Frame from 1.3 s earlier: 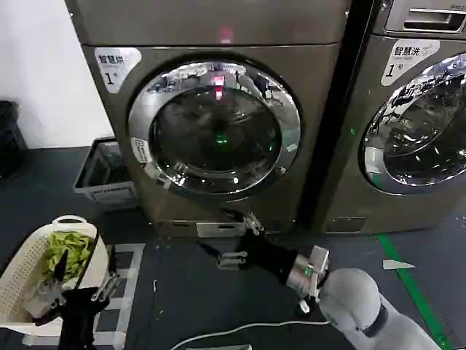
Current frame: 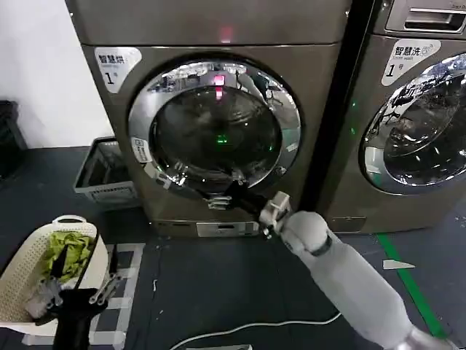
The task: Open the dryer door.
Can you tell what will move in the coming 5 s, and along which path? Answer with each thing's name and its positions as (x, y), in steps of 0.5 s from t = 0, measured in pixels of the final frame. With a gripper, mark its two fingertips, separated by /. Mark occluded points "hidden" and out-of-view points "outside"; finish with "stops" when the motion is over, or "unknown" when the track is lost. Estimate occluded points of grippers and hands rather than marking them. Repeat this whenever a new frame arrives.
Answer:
round chrome-rimmed dryer door: (215, 130) (215, 130) (215, 130) (215, 130) (215, 130) (215, 130) (208, 133) (208, 145) (218, 168) (235, 185) (258, 195)
left gripper: (66, 245)/(115, 244) (66, 245)/(115, 244) (66, 245)/(115, 244) (64, 244)/(114, 244) (63, 245)/(113, 244) (61, 247)/(113, 245) (61, 247)/(113, 246) (58, 242)/(105, 241) (47, 225)/(92, 228) (88, 210)/(129, 223) (165, 201)/(200, 224)
right gripper: (195, 190)/(217, 162) (177, 183)/(200, 157) (159, 176)/(183, 151) (148, 169)/(172, 148) (143, 164)/(164, 146) (139, 165)/(159, 148) (124, 179)/(145, 154) (133, 204)/(148, 174) (170, 245)/(171, 205) outside outside

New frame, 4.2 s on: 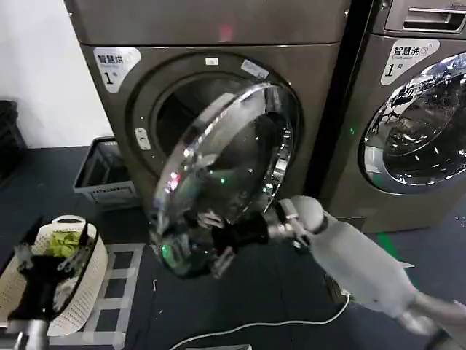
round chrome-rimmed dryer door: (222, 179) (244, 189) (266, 199) (322, 207) (364, 193) (384, 165) stops
left gripper: (42, 216)/(87, 222) (119, 206)/(157, 223) (196, 197)/(228, 225) (261, 193)/(285, 225) (314, 189)/(334, 221) (363, 183)/(384, 214) (338, 202)/(358, 239) (272, 252)/(261, 279) (146, 252)/(118, 275) (106, 258)/(79, 276) (87, 265)/(68, 279)

